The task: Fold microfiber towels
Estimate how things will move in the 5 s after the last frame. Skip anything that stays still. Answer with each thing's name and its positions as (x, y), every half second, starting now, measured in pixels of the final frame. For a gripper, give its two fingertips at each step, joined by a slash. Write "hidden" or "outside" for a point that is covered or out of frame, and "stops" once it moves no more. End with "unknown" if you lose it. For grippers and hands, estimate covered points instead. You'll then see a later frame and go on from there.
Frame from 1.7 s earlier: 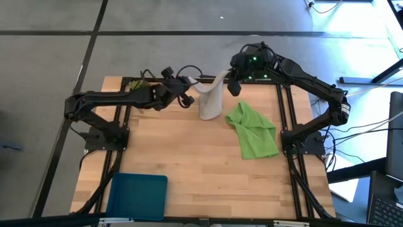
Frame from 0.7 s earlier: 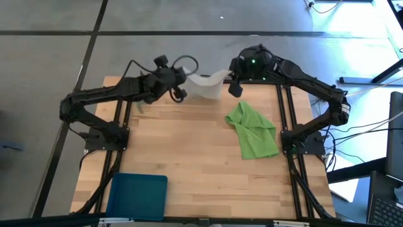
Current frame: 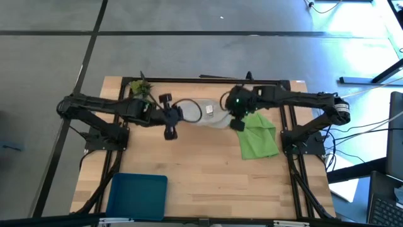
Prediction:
light gray towel: (203, 113) (200, 123) (198, 129) (198, 133) (199, 137) stops
robot's left gripper: (181, 117)/(181, 117) (173, 143)/(173, 143) (172, 155)/(172, 155) (171, 155)/(171, 155) (172, 149)/(172, 153) stops
robot's right gripper: (229, 115)/(229, 115) (229, 137)/(229, 137) (227, 151)/(227, 151) (226, 152)/(226, 150) (218, 143)/(219, 136) (210, 135)/(211, 129) (211, 128)/(212, 122) (212, 122)/(214, 117) (212, 122)/(215, 116) (214, 117)/(217, 112) (210, 123)/(212, 117)

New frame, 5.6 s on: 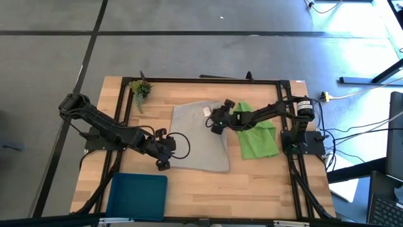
robot's right gripper: (214, 114)/(217, 108) (219, 109)/(223, 104) (212, 114)/(215, 108) (212, 111)/(213, 106) (212, 114)/(213, 109) (213, 110)/(213, 110) (213, 108)/(213, 108) (215, 111)/(216, 108) (216, 112)/(217, 110) (218, 109)/(218, 109) (222, 104)/(222, 104)

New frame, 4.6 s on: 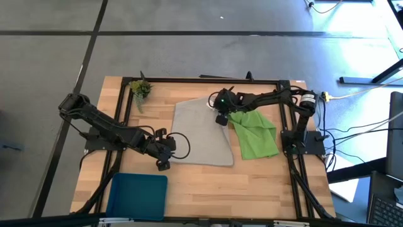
robot's right gripper: (218, 109)/(218, 109) (221, 106)/(221, 106) (217, 125)/(217, 124) (218, 123)/(219, 119) (219, 124)/(220, 119) (218, 123)/(220, 119) (217, 126)/(219, 122) (221, 121)/(223, 117) (217, 125)/(219, 121) (222, 127)/(224, 123) (223, 124)/(226, 120)

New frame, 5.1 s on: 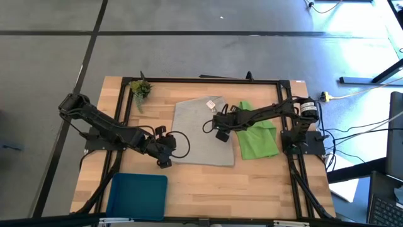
robot's left gripper: (175, 145)/(176, 149) (175, 145)/(176, 149) (175, 145)/(176, 149) (178, 124)/(180, 127) (181, 116)/(183, 119) stops
robot's right gripper: (223, 124)/(226, 120) (225, 126)/(227, 122) (227, 120)/(227, 120) (228, 121)/(228, 121) (228, 120)/(228, 120) (229, 117)/(229, 117) (233, 111)/(233, 111) (236, 110)/(236, 110) (231, 109)/(236, 107) (218, 108)/(222, 104) (222, 104)/(226, 99)

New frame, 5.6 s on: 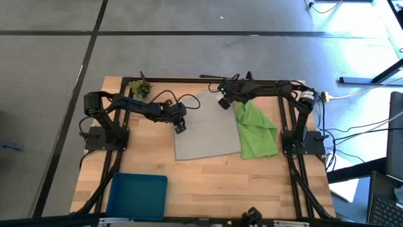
robot's left gripper: (179, 118)/(180, 121) (177, 117)/(179, 120) (179, 119)/(180, 123) (179, 150)/(178, 154) (180, 158)/(179, 162) (183, 159)/(182, 163) (180, 162)/(180, 166) (180, 161)/(179, 164) (181, 160)/(180, 164) (178, 159)/(177, 162) (177, 159)/(177, 159)
robot's right gripper: (229, 94)/(233, 90) (230, 99)/(234, 95) (224, 122)/(226, 117) (228, 146)/(227, 140) (229, 150)/(228, 144) stops

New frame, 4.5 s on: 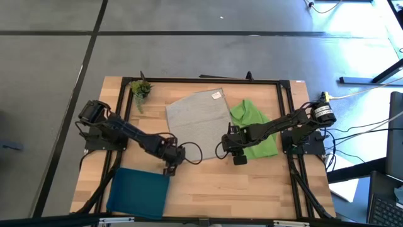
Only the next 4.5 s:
light gray towel: (201, 125) (201, 125) (200, 125) (200, 125) (200, 125) (199, 123) (197, 116) (195, 106) (193, 90) (195, 79)
robot's left gripper: (178, 159)/(177, 162) (177, 159)/(177, 159) (175, 156)/(175, 156) (175, 156)/(175, 156) (173, 155)/(173, 155) (172, 145)/(172, 145) (173, 126)/(173, 126) (173, 102)/(173, 102) (159, 65)/(159, 65) (167, 55)/(167, 55)
robot's right gripper: (231, 151)/(230, 145) (231, 151)/(230, 145) (232, 153)/(231, 146) (232, 151)/(231, 148) (231, 147)/(231, 147) (229, 139)/(229, 139) (225, 120)/(225, 120) (223, 94)/(223, 94) (226, 68)/(226, 68) (227, 56)/(227, 56)

